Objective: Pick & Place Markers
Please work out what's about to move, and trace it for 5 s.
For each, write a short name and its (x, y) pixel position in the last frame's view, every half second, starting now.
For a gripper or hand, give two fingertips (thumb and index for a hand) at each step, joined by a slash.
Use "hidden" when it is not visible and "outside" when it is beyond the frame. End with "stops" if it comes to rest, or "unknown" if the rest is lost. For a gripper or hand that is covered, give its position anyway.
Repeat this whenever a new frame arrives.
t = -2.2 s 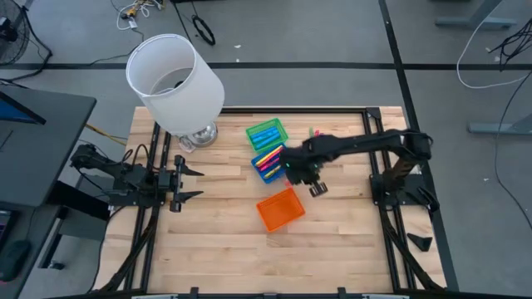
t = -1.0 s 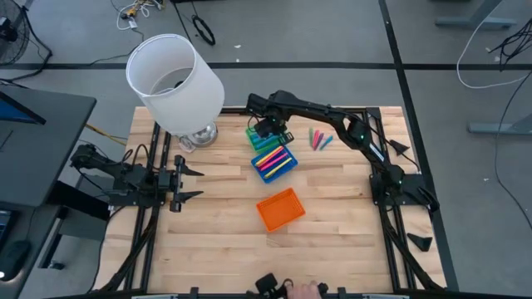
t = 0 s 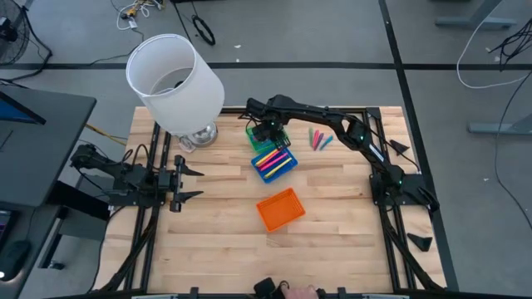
right gripper: (268, 140)/(265, 135) (268, 139)/(266, 132) (271, 128)/(272, 120) (276, 120)/(281, 113) (289, 122)/(296, 116) (314, 131)/(322, 130) (319, 139)/(328, 139) (321, 142)/(331, 143) stops
human hand: (283, 286)/(310, 287) (280, 293)/(301, 287) (280, 295)/(296, 281) (290, 296)/(305, 284) outside outside outside outside outside outside outside

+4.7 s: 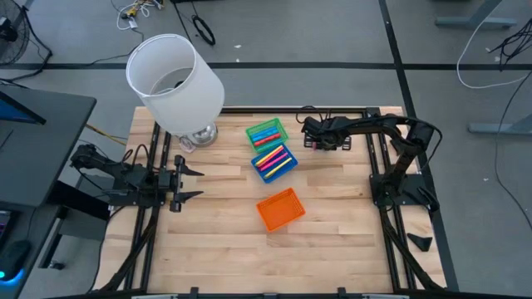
light blue marker: hidden hidden hidden hidden (316, 145) (303, 155) hidden hidden hidden hidden hidden
right gripper: (322, 143)/(330, 145) (323, 143)/(327, 144) (324, 141)/(327, 140) (324, 140)/(326, 138) (318, 146)/(319, 142) (306, 161)/(307, 157) (296, 185)/(295, 181) (287, 203)/(286, 199) (283, 214)/(281, 210) stops

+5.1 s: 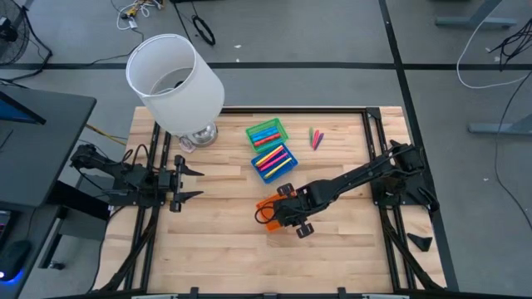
right gripper: (284, 218)/(281, 211) (284, 209)/(282, 201) (283, 199)/(282, 191) (282, 187)/(282, 178) (281, 170)/(281, 162) (285, 160)/(284, 152) (298, 150)/(299, 142) (307, 145)/(311, 139) (311, 142)/(318, 141) (315, 141)/(323, 142) (315, 141)/(322, 143)

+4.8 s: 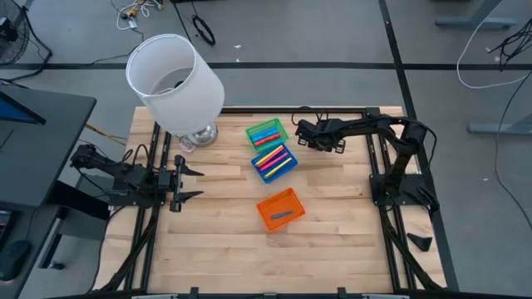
purple marker: (318, 141) hidden hidden (320, 136) hidden (314, 143) (302, 162) (287, 191) (275, 213) (276, 210) hidden
right gripper: (315, 141)/(323, 143) (316, 141)/(321, 143) (321, 141)/(325, 141) (321, 138)/(324, 136) (323, 137)/(326, 134) (316, 144)/(318, 140) (305, 163)/(305, 159) (291, 192)/(291, 188) (280, 214)/(279, 209) stops

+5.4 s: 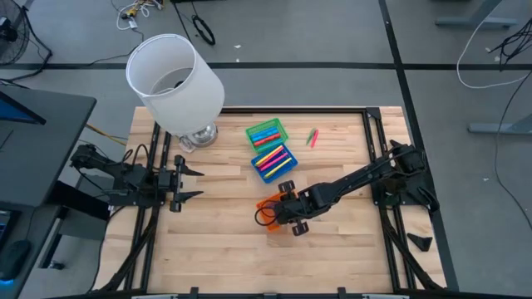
right gripper: (283, 212)/(279, 204) (275, 190)/(275, 182) (281, 179)/(281, 170) (286, 167)/(288, 159) (292, 157)/(294, 149) (298, 150)/(302, 146) (303, 144)/(310, 143) (308, 139)/(316, 141) (308, 139)/(316, 141) (311, 140)/(316, 141) (310, 138)/(313, 136)

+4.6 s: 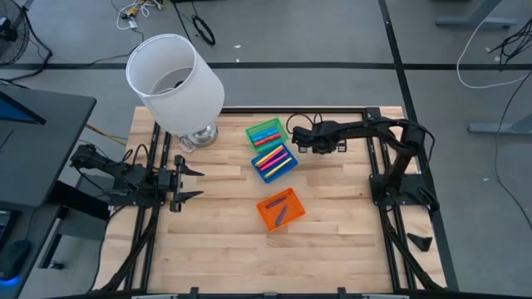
right gripper: (312, 140)/(316, 140) (309, 137)/(313, 135) (302, 128)/(304, 124) (294, 146)/(294, 142) (286, 170)/(285, 166) (282, 195)/(280, 190) (278, 205)/(277, 201) (278, 209)/(277, 205) (279, 211)/(276, 205) (280, 207)/(276, 200) (279, 203)/(277, 195)

